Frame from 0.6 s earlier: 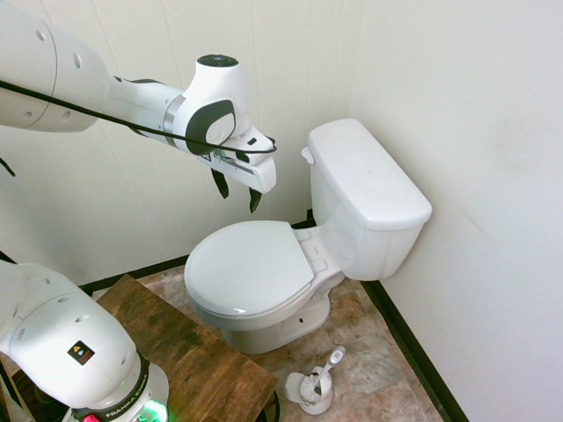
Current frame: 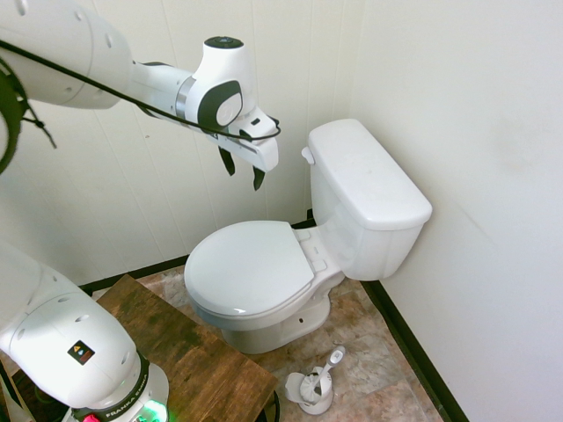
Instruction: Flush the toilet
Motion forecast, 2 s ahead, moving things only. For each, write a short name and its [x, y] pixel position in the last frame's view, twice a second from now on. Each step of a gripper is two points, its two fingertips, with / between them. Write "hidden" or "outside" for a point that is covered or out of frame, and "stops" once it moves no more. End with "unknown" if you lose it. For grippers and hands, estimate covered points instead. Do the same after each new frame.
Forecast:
robot gripper with black fingers: [231, 175]/[256, 190] [259, 143]/[277, 159] [279, 140]/[291, 153] [293, 142]/[299, 149] [304, 145]/[306, 147]

